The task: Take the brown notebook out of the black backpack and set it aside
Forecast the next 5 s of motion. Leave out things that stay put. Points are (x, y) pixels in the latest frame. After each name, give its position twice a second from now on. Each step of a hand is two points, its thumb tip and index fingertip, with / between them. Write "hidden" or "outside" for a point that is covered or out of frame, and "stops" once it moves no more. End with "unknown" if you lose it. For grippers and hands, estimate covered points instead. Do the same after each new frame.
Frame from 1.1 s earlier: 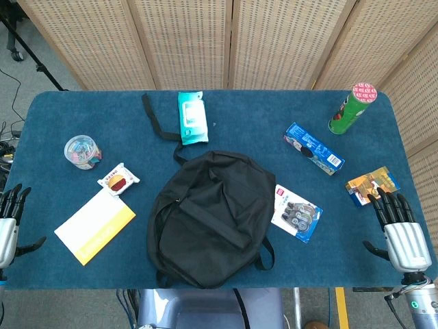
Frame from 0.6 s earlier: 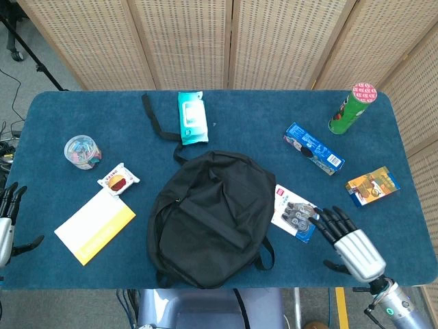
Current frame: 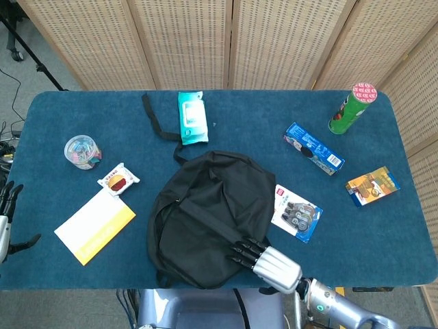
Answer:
left robot hand: (40, 234)/(23, 185) (41, 234)/(24, 185) (41, 234)/(24, 185) (43, 235)/(27, 185) (63, 236)/(54, 187) (103, 245)/(109, 203) (139, 254)/(156, 219) (159, 262)/(190, 238) (183, 254)/(209, 233) (199, 251)/(224, 233) (209, 247)/(233, 230)
right robot hand: (259, 290)/(229, 257) (233, 288)/(206, 251) (216, 270)/(203, 254) (214, 260)/(209, 245) (220, 237)/(213, 216) (227, 214)/(222, 198) (230, 195)/(225, 180) (231, 194)/(226, 179) (231, 195)/(226, 179) (232, 194)/(228, 179) (234, 193)/(230, 178)

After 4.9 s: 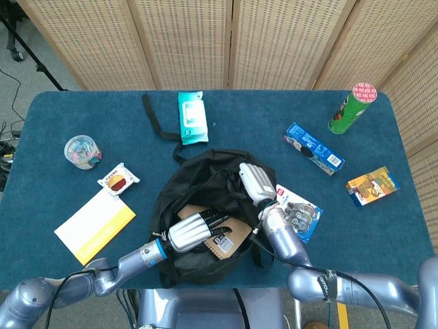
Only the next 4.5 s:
brown spiral notebook: (214, 228) (217, 225) (218, 222) (202, 220) (195, 222) (178, 208) (100, 171) (74, 178) (80, 210) (82, 222)
left robot hand: (207, 248)/(231, 230) (216, 243)/(236, 230) (219, 239)/(237, 231) (201, 235)/(215, 231) (188, 236)/(204, 234) (163, 228)/(181, 215) (103, 191)/(116, 175) (77, 186)/(87, 181) (76, 205)/(69, 167) (66, 212)/(46, 162)
right robot hand: (234, 193)/(230, 178) (235, 192)/(231, 177) (239, 191)/(235, 176) (252, 190)/(246, 175) (257, 192)/(253, 177) (255, 195)/(250, 180) (246, 208)/(240, 192) (248, 219)/(242, 204) (244, 217)/(238, 200) (280, 201)/(274, 183)

